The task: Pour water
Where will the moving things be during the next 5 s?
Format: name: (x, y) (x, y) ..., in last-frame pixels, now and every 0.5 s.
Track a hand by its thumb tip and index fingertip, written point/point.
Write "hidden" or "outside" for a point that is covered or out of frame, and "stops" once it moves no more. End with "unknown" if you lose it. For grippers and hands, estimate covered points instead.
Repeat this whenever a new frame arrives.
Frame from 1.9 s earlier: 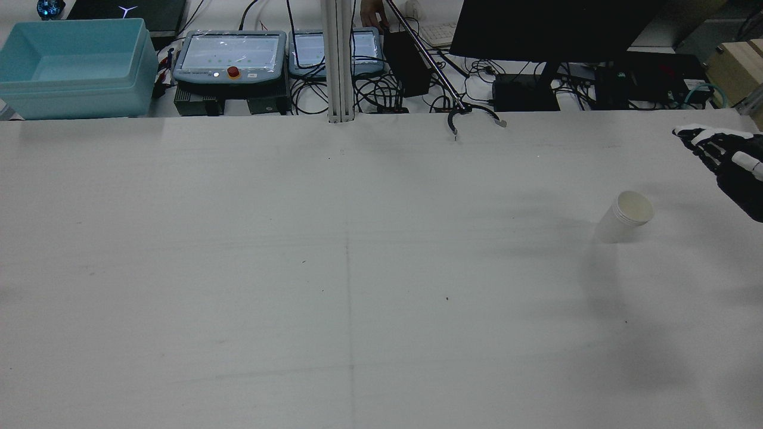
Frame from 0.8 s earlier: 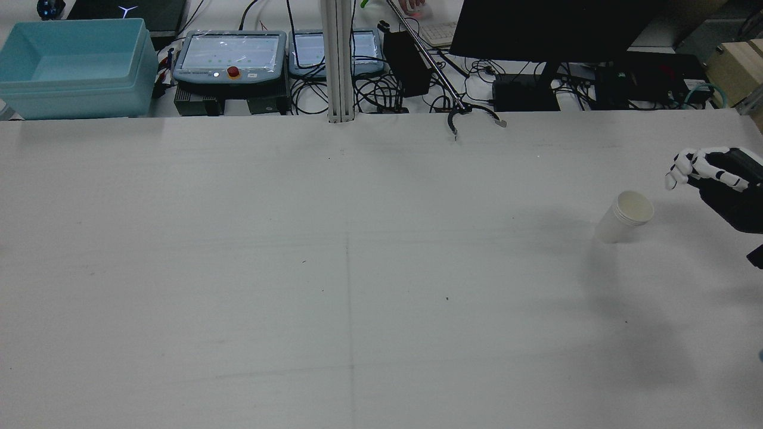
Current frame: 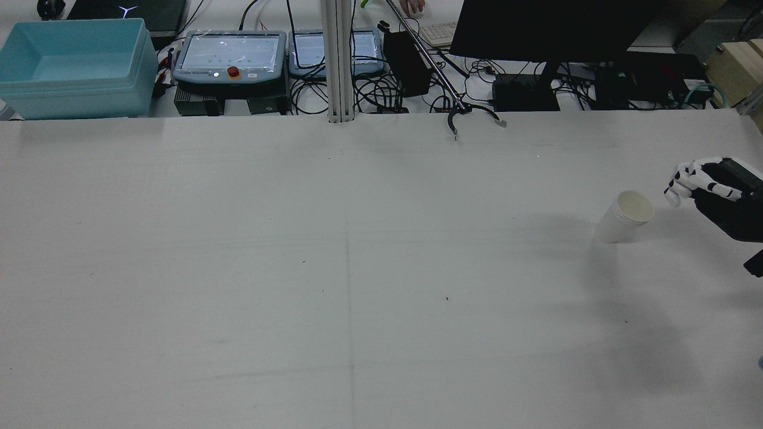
right robot hand: (689, 179)/(675, 206) (681, 184)/(665, 210) (683, 189)/(669, 213) (688, 194)/(675, 218) (691, 196)/(678, 220) (691, 197)/(678, 220) (693, 199)/(680, 222) stops

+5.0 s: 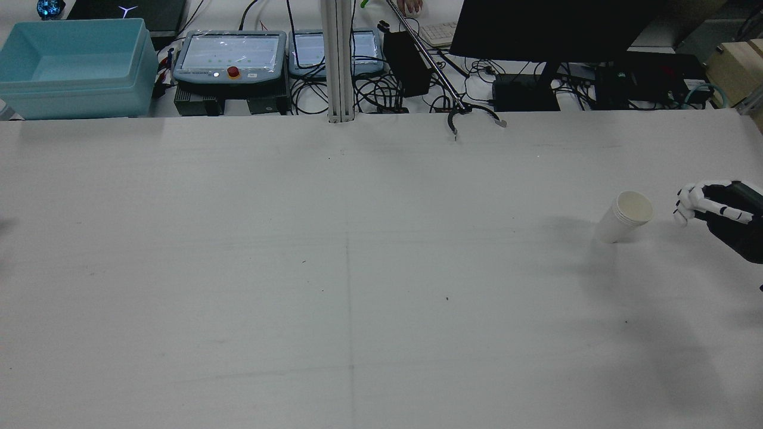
white paper cup: (625, 217) (625, 217) (625, 217) (625, 217) (625, 217) (625, 217) (625, 217) (625, 217) (624, 222) (624, 230) (628, 238)
right robot hand: (695, 201)/(684, 225) (695, 201)/(684, 225) (695, 201)/(684, 225) (696, 202)/(685, 226) (698, 205)/(686, 227) (735, 207)/(721, 190) (742, 206)/(734, 155) (704, 218)/(697, 158) (666, 234)/(654, 183) (638, 248)/(621, 208) (619, 258)/(598, 228)
human hand: (405, 13)/(416, 12) (425, 14)/(438, 18) (441, 18)/(452, 24) (431, 9)/(440, 14) (411, 8)/(421, 9) (405, 13)/(416, 12) (405, 13)/(415, 12) (405, 13)/(416, 12) outside outside outside

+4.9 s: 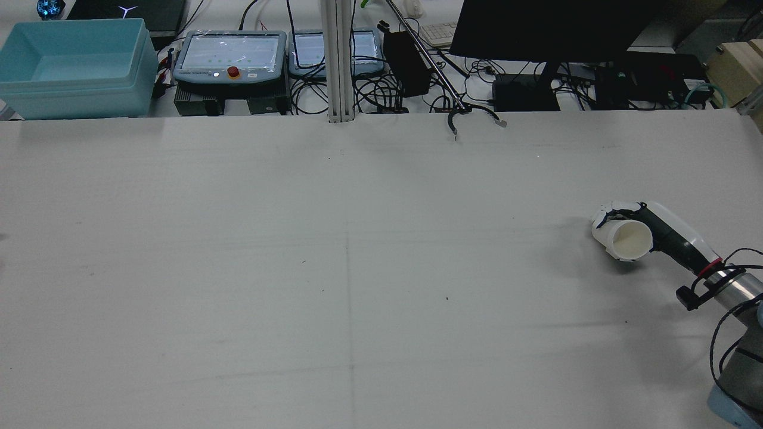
white paper cup: (624, 237) (648, 239) (671, 198) (700, 105) (694, 21) hidden (459, 25) (520, 51) (580, 77) (636, 107) (681, 147)
beige paper cup: hidden hidden hidden (20, 194) (76, 208) (191, 235) (250, 238) (216, 237) (181, 237) (157, 236) hidden
left robot hand: outside outside (0, 248)/(5, 220) (25, 233)/(37, 202) (94, 238)/(113, 207) (204, 265)/(226, 237) (260, 271)/(282, 243) (228, 269)/(248, 240) (196, 266)/(213, 237) (140, 269)/(152, 240) (31, 281)/(34, 256)
right robot hand: (615, 259)/(594, 229) (639, 258)/(622, 227) (663, 224)/(639, 196) (684, 142)/(658, 109) (678, 47)/(652, 24) (573, 18)/(542, 3) (473, 56)/(428, 22) (523, 85)/(485, 48) (573, 115)/(542, 74) (621, 145)/(595, 105) (665, 179)/(640, 148)

